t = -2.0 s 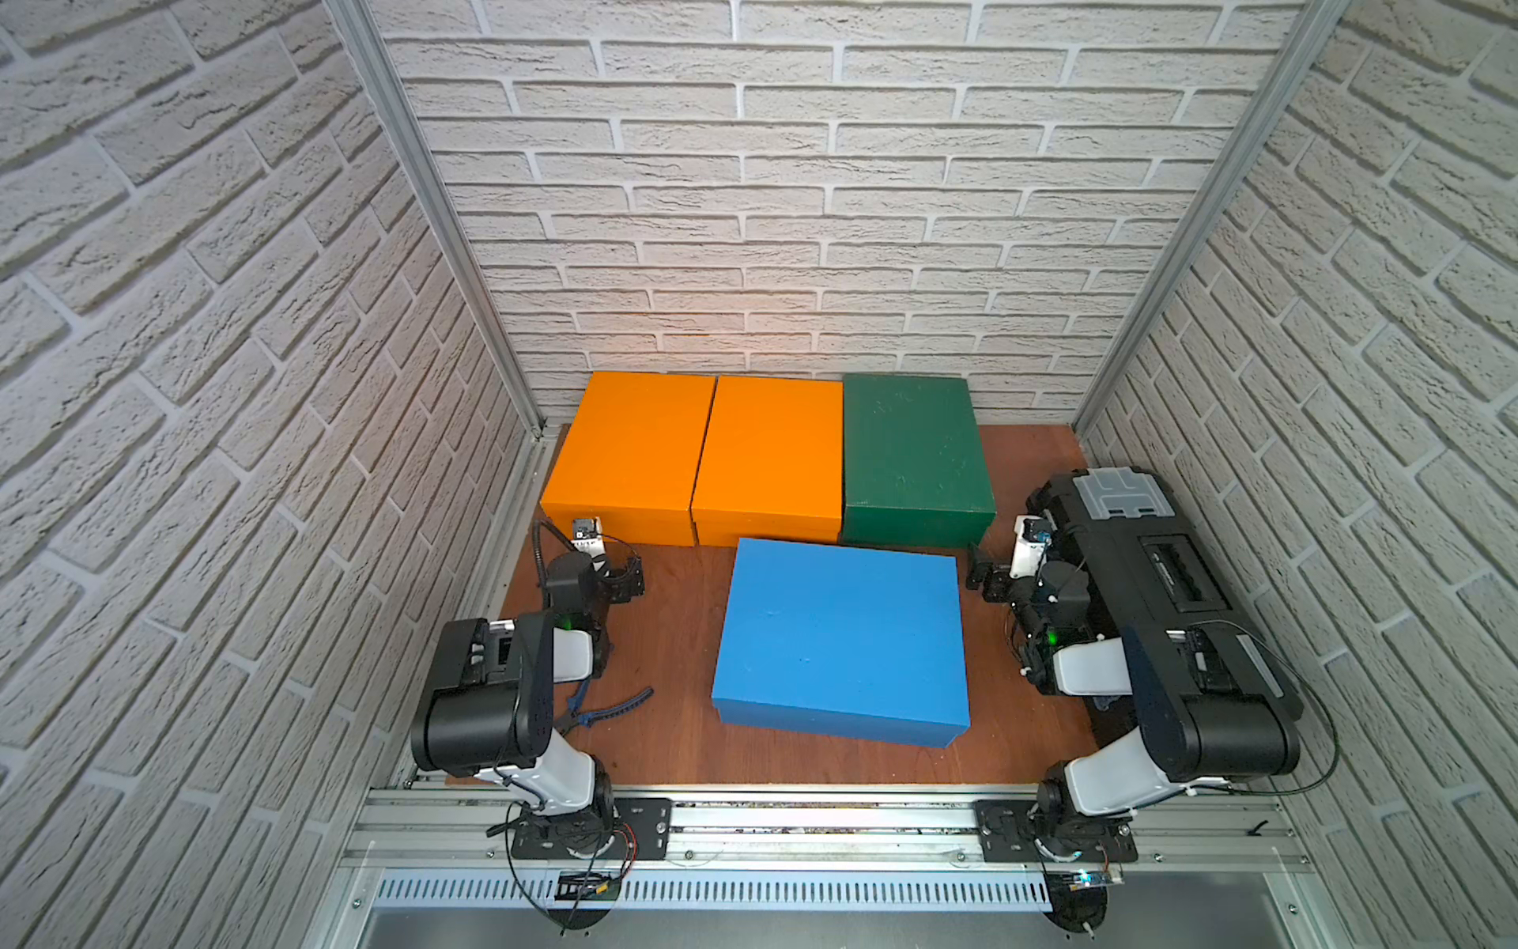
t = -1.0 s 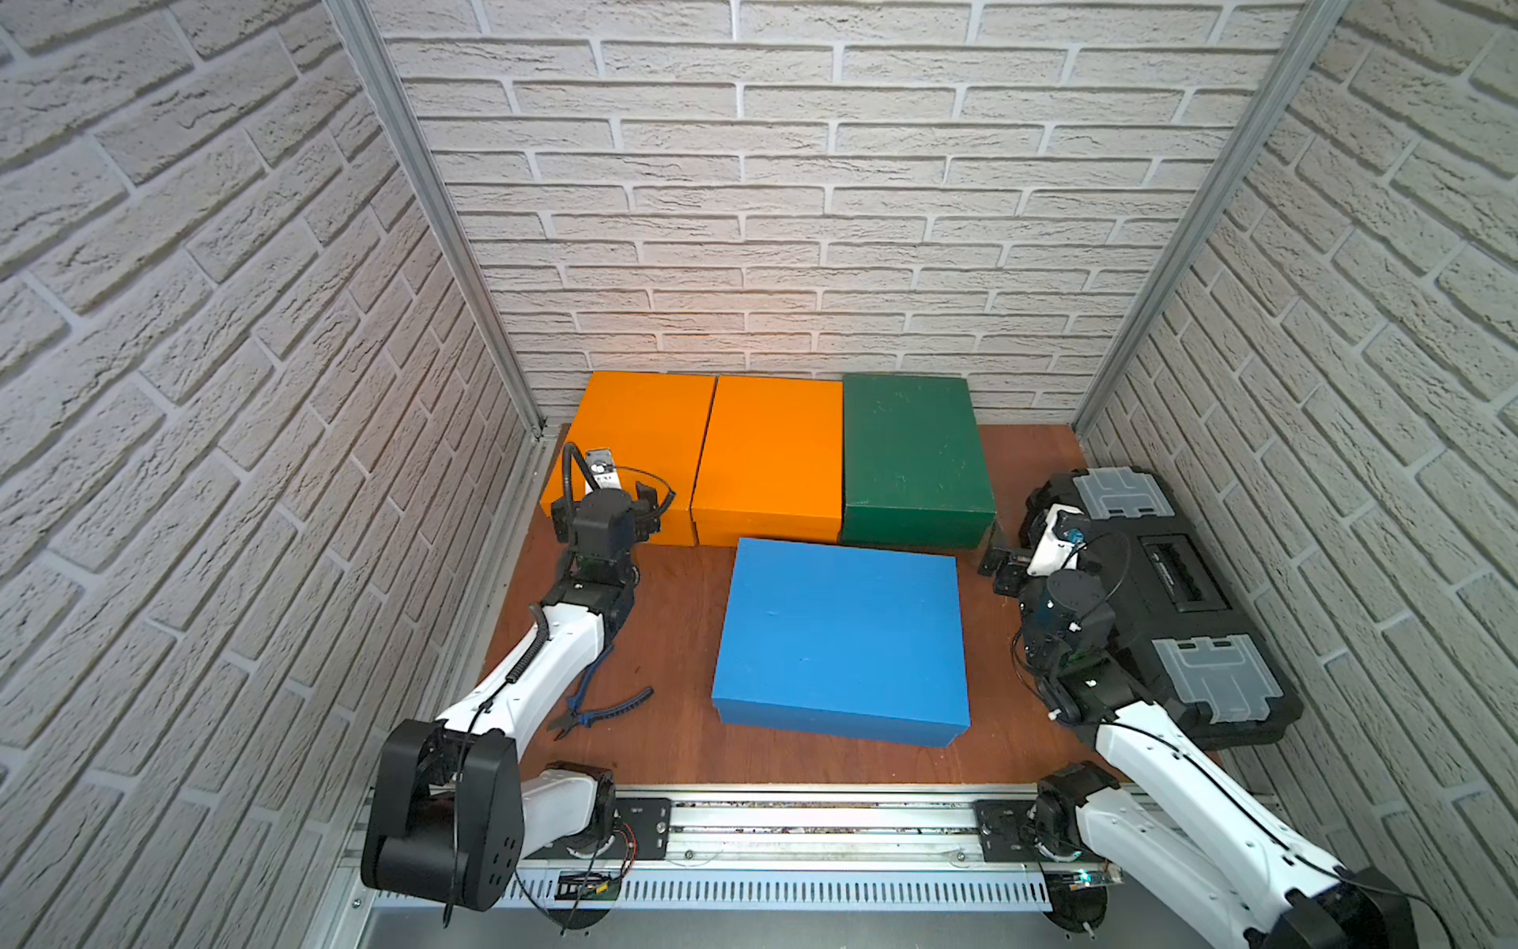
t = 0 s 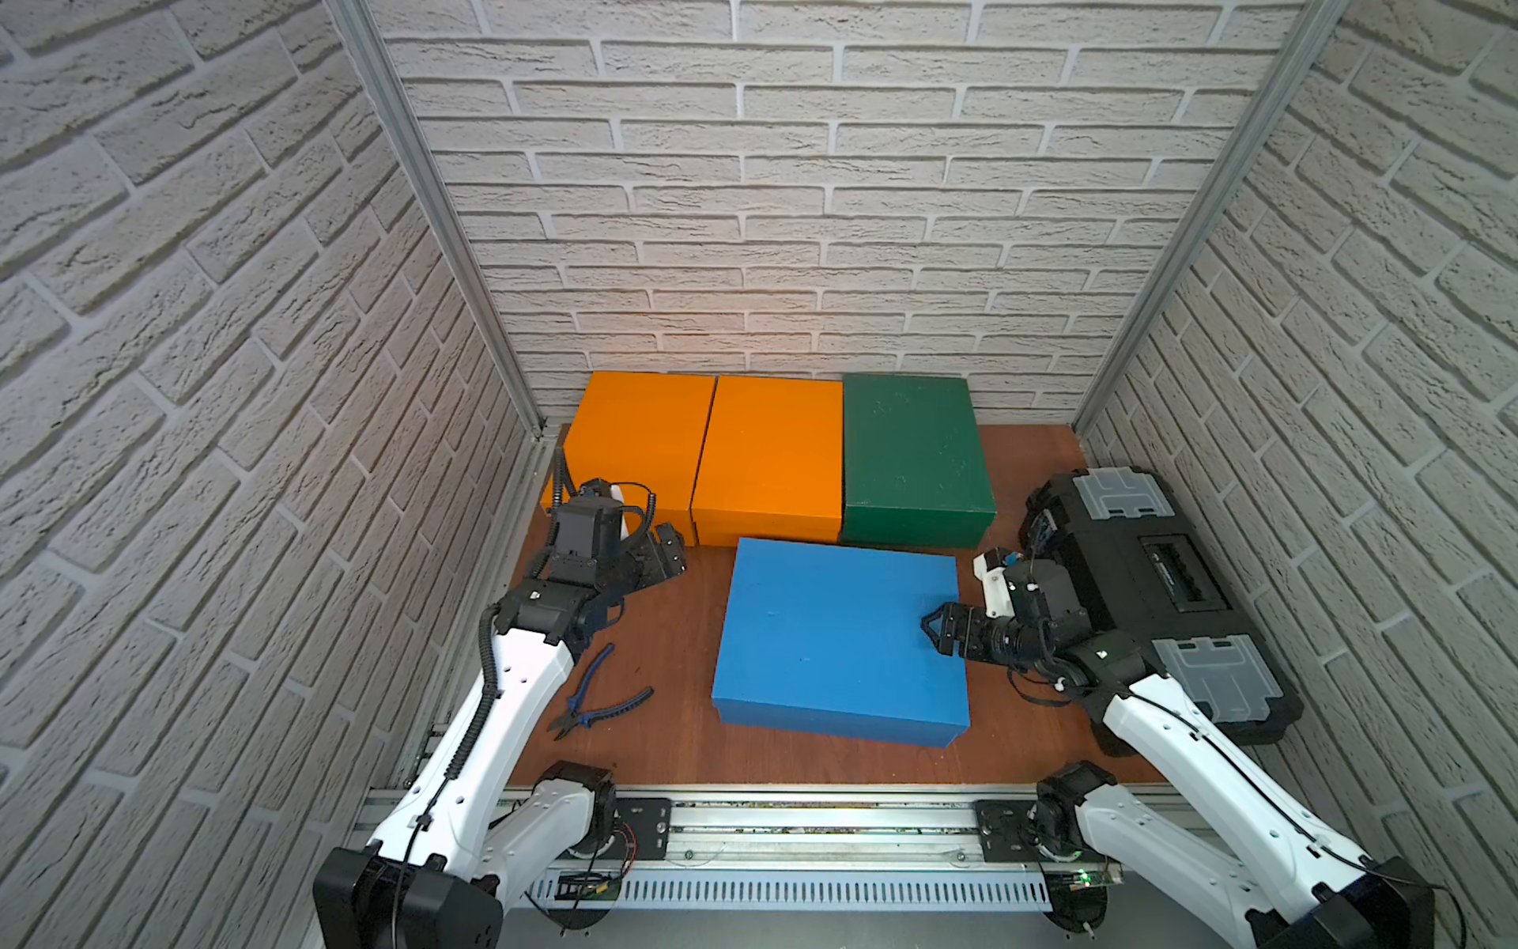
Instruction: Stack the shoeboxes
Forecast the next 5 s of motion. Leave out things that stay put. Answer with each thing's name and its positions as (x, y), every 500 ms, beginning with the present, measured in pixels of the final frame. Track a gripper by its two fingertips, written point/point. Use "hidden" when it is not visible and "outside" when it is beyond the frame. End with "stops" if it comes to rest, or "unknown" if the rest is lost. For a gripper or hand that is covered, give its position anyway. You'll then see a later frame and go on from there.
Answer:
blue shoebox: (842, 643) (842, 643) (835, 636) (825, 620) (816, 604) (806, 588) (786, 531) (766, 474) (762, 456) (763, 448) (764, 441)
robot's left gripper: (623, 560)/(677, 538) (696, 603)/(739, 584) (730, 595)/(756, 582) (725, 586)/(751, 573) (698, 585)/(727, 573) (683, 563)/(713, 551) (658, 518)/(686, 502) (650, 460)/(674, 442) (656, 411)/(681, 388) (658, 405)/(688, 375) (636, 402)/(667, 371)
robot's right gripper: (925, 622)/(971, 632) (920, 628)/(951, 647) (917, 624)/(937, 641) (913, 617)/(929, 634) (903, 592)/(920, 605) (891, 553)/(909, 565) (865, 495)/(884, 505) (844, 441)/(862, 453) (832, 399)/(848, 411) (821, 392)/(852, 412) (841, 404)/(877, 421)

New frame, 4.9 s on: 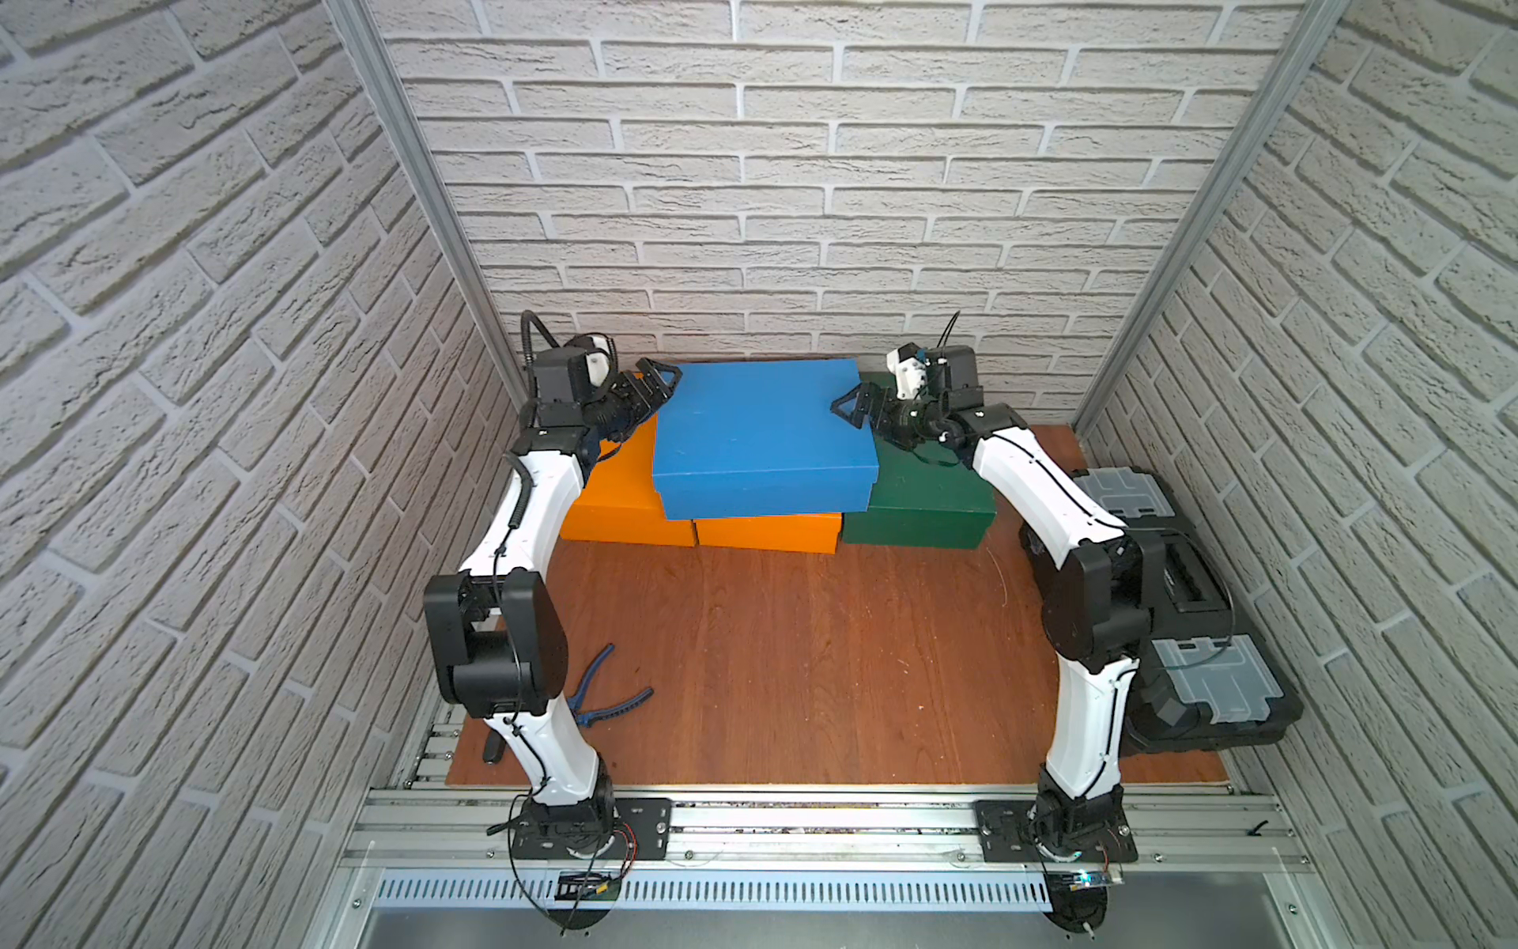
blue shoebox: (764, 441) (765, 441) (767, 439) (773, 429) (784, 422) (798, 426) (798, 427) (781, 422) (770, 420) (768, 420) (785, 420)
robot's left gripper: (647, 404)/(678, 373) (601, 390)/(631, 357) (619, 384)/(644, 352) (665, 370)/(686, 341) (678, 400)/(693, 369) (681, 413)/(695, 383) (653, 371)/(674, 342) (692, 404)/(712, 375) (683, 425)/(705, 395) (683, 430)/(705, 399) (700, 426)/(725, 397)
robot's right gripper: (834, 406)/(869, 424) (874, 440)/(896, 446) (870, 524)/(870, 524) (862, 485)/(863, 485) (867, 444)/(869, 445) (886, 466)/(887, 467) (909, 431)/(911, 432) (863, 429)/(865, 430) (844, 443)/(846, 444) (853, 471)/(854, 472) (867, 479)/(869, 480)

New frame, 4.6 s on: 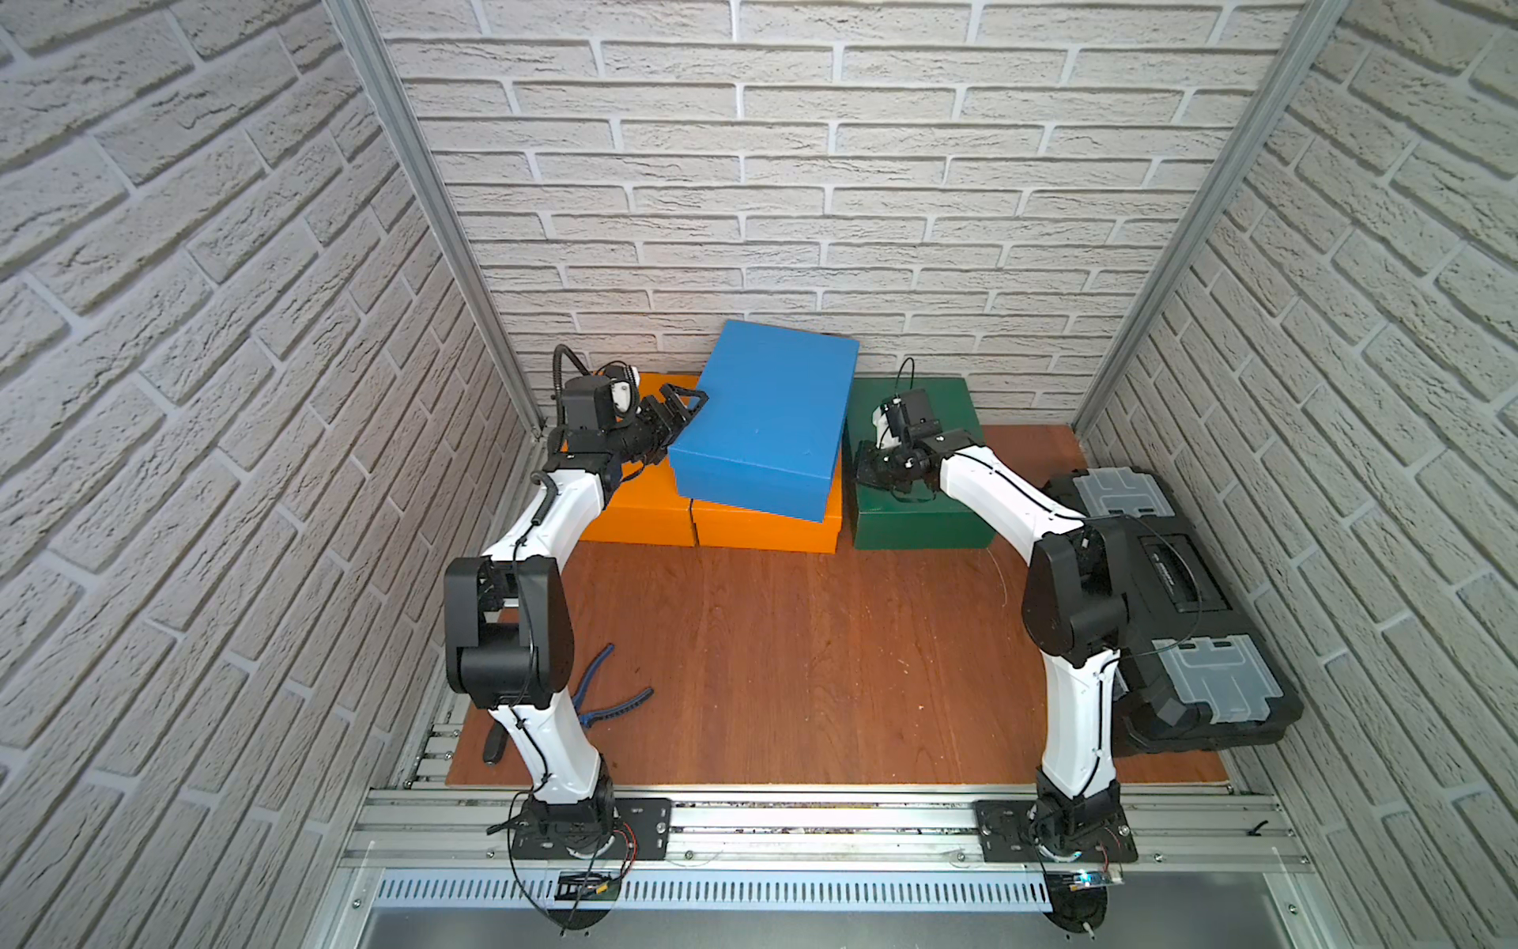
robot's left gripper: (684, 427)/(707, 397) (700, 430)/(726, 401) (674, 464)/(703, 435) (679, 477)/(685, 471) (694, 480)/(697, 478) (684, 495)/(686, 493) (694, 494)/(696, 493) (690, 499)/(693, 497) (685, 507)/(688, 505) (688, 511)/(691, 509) (655, 491)/(660, 488)
robot's right gripper: (858, 473)/(859, 473) (866, 478)/(868, 479) (871, 477)/(872, 478) (873, 473)/(874, 473) (873, 474)/(875, 474) (874, 473)/(875, 474) (870, 475)/(871, 476) (863, 484)/(865, 484) (845, 488)/(846, 489) (844, 507)/(845, 507) (898, 480)/(898, 480)

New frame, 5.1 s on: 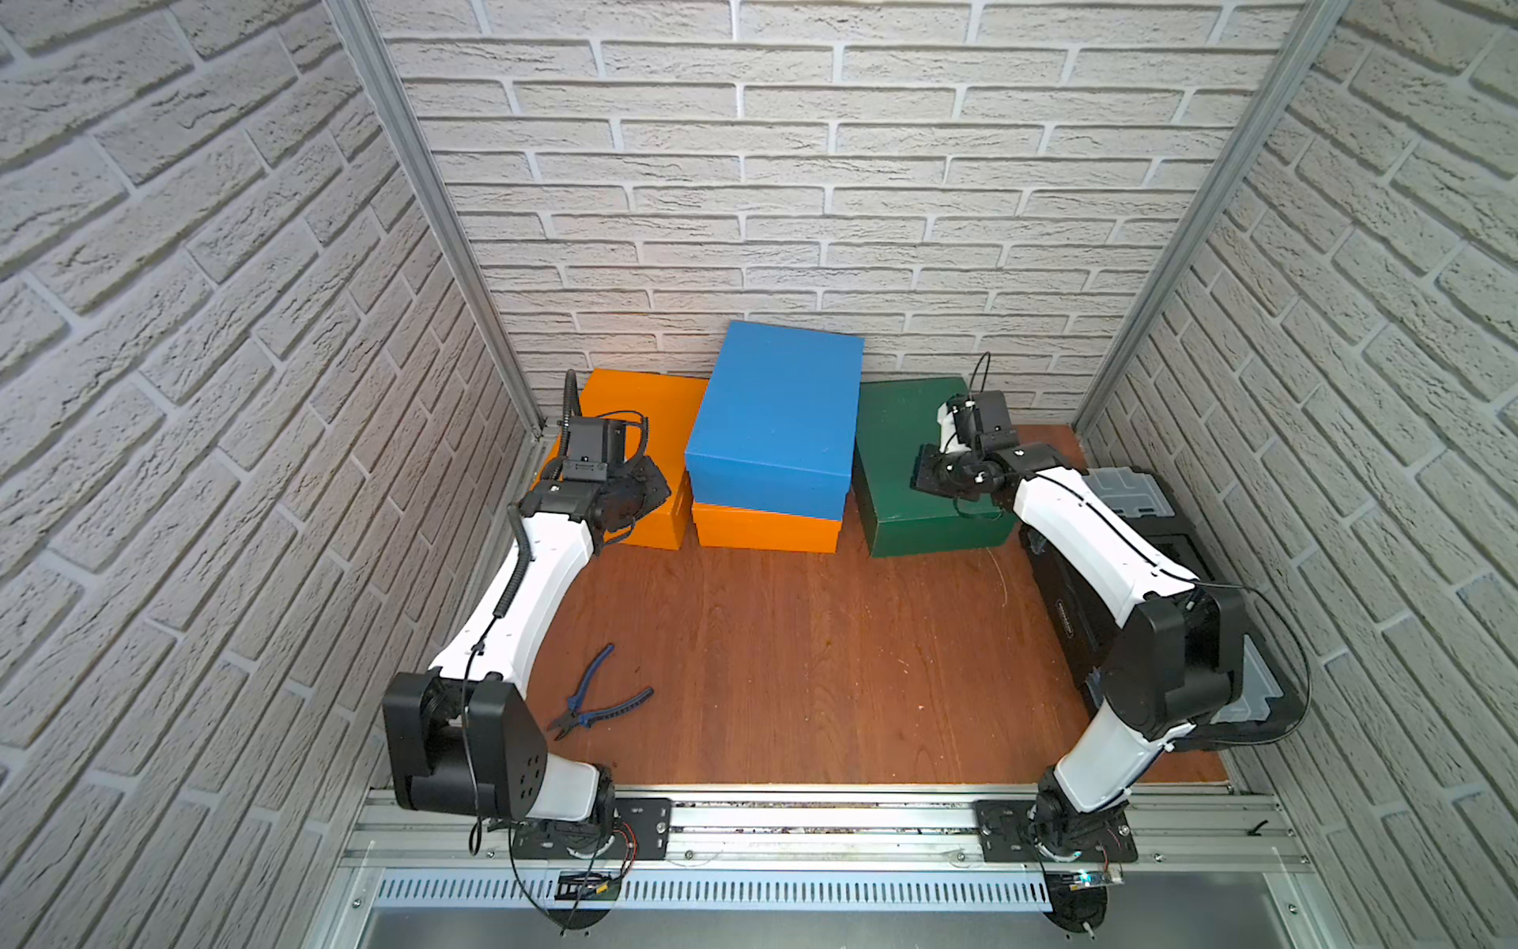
green shoebox: (930, 465) (930, 465) (930, 478) (929, 524) (924, 575) (920, 593) (920, 593) (921, 593) (927, 594) stops
robot's left gripper: (650, 492)/(659, 486) (621, 506)/(667, 477) (618, 507)/(669, 477) (620, 516)/(671, 486) (628, 535)/(679, 506) (673, 562)/(726, 541) (762, 577)/(818, 574) (808, 581)/(862, 579) (841, 584)/(890, 583) (858, 575)/(904, 575) (864, 564)/(910, 565)
robot's right gripper: (917, 475)/(917, 475) (930, 475)/(930, 475) (930, 490)/(930, 490) (931, 552)/(932, 552) (904, 613)/(906, 613) (927, 595)/(958, 600) (967, 578)/(1012, 606) (958, 591)/(993, 622) (958, 594)/(988, 624) (973, 603)/(995, 629) (982, 604)/(998, 625)

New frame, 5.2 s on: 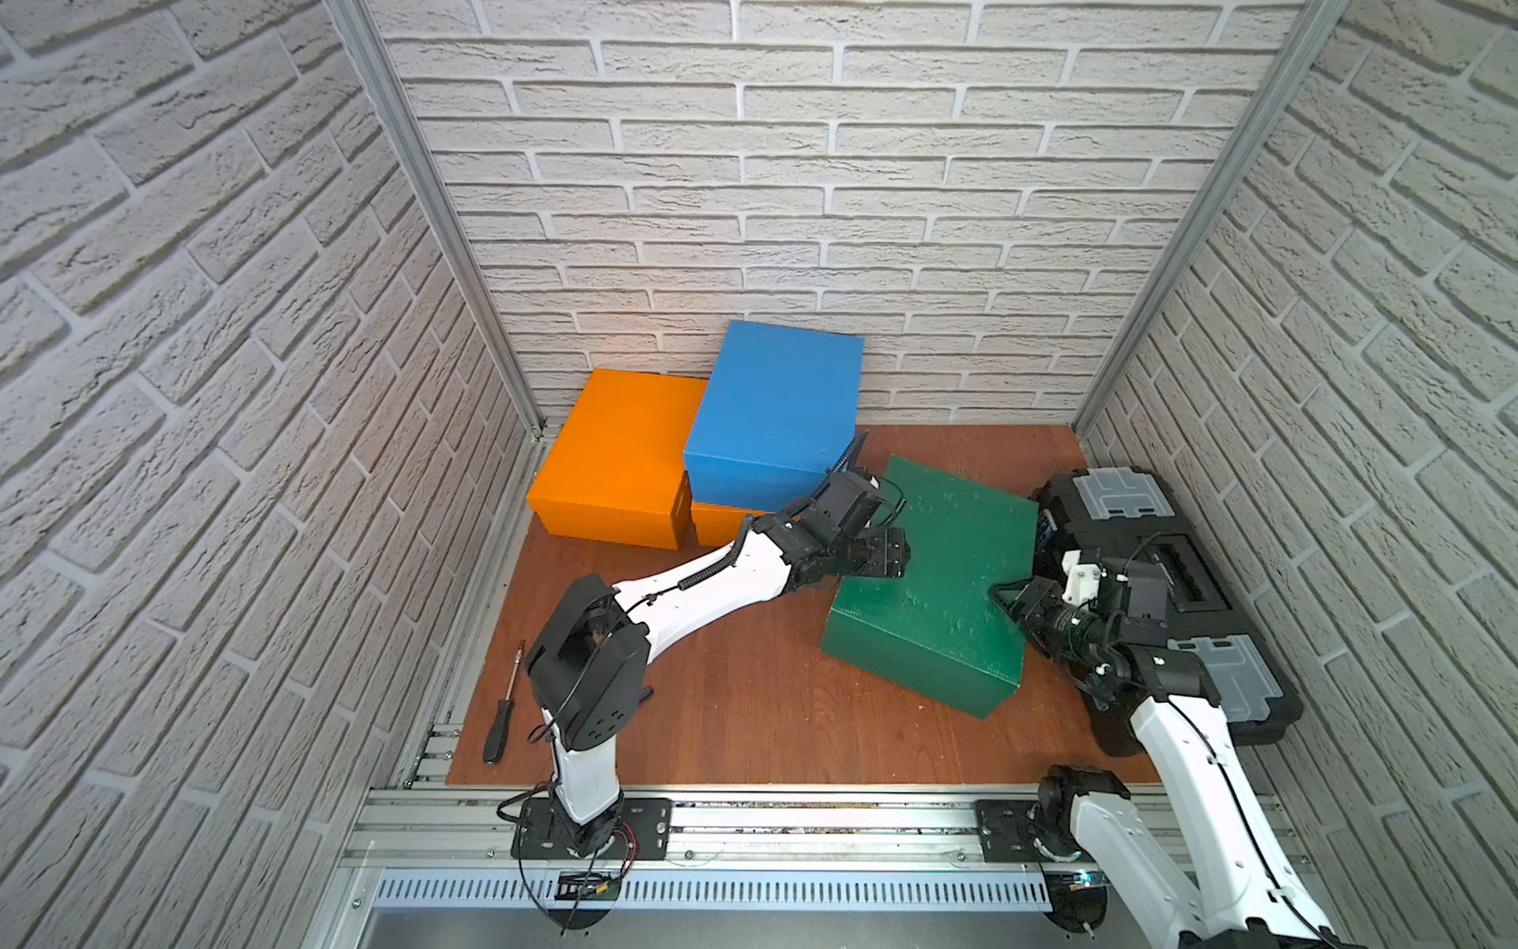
green shoebox: (937, 586) (948, 551) (947, 488) (916, 423) (834, 369) (789, 365) (761, 374) (776, 388) stops
robot's left gripper: (866, 555)/(913, 557) (877, 522)/(926, 524) (871, 469)/(925, 472) (838, 417)/(893, 415) (762, 372)/(814, 360) (681, 355)/(730, 335) (684, 363)/(732, 339) (698, 368)/(743, 344) (684, 363)/(731, 339) (673, 347)/(722, 323) (632, 345)/(690, 323)
robot's right gripper: (989, 591)/(1004, 610) (1007, 558)/(1020, 574) (1007, 500)/(1020, 514) (974, 431)/(989, 442) (896, 364)/(912, 372) (813, 333)/(827, 340) (815, 356)/(838, 368) (829, 379)/(871, 386) (841, 390)/(890, 397) (841, 391)/(890, 398) (898, 400)/(956, 400)

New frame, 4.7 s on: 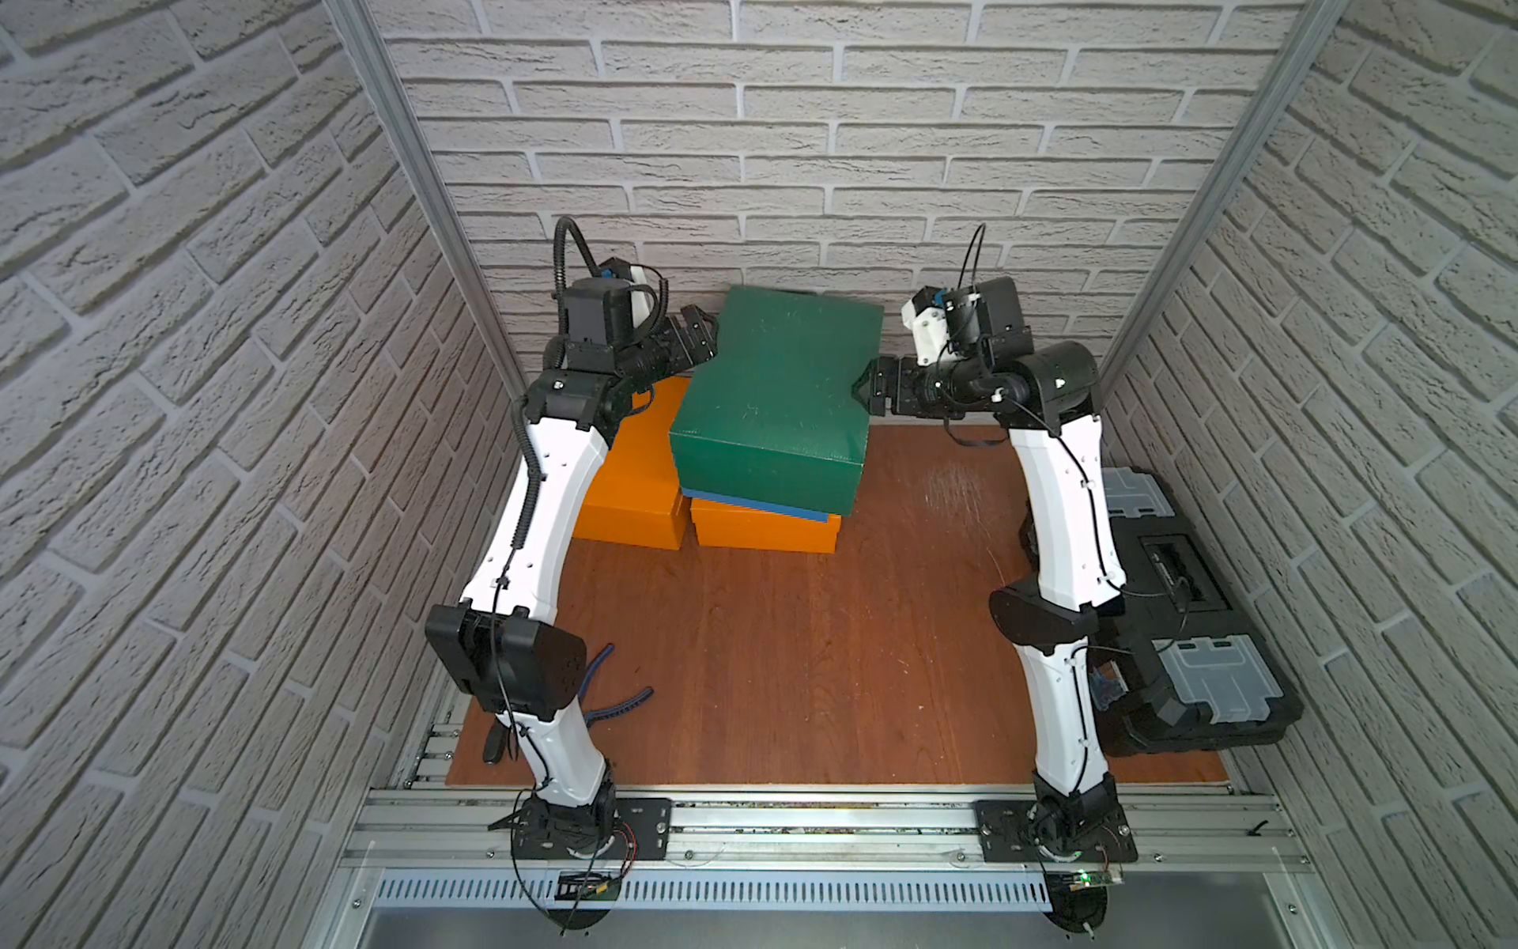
robot's left gripper: (662, 345)/(715, 322) (626, 362)/(685, 340) (631, 377)/(688, 355) (621, 386)/(679, 363) (616, 395)/(652, 376) (636, 420)/(637, 419) (665, 433)/(665, 432) (682, 438)/(683, 437) (692, 454)/(693, 453) (677, 468)/(678, 467) (686, 488)/(687, 487)
robot's right gripper: (858, 390)/(909, 394) (893, 407)/(953, 404) (1028, 441)/(1111, 439) (973, 475)/(1041, 476) (929, 463)/(947, 466) (899, 478)/(899, 478) (853, 464)/(853, 464) (849, 458)/(849, 458) (860, 477)/(860, 477) (859, 483)/(859, 483) (858, 499)/(858, 499)

